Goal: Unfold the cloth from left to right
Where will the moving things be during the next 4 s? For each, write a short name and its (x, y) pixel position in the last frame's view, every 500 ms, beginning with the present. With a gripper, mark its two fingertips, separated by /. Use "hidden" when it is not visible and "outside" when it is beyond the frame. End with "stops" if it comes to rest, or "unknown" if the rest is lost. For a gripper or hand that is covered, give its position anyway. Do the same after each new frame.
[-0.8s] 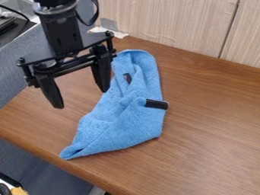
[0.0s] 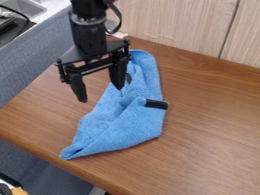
blue cloth: (123, 110) (123, 110) (122, 111) (121, 112) (119, 113) (122, 112) (131, 117) (135, 119) (134, 120)
black robot gripper: (83, 101)/(119, 89) (99, 108)/(129, 97) (112, 112)/(132, 106) (122, 113)/(126, 112) (125, 100)/(131, 98) (150, 88)/(156, 86) (180, 109)/(186, 108) (193, 122)/(200, 120) (188, 123)/(207, 117)

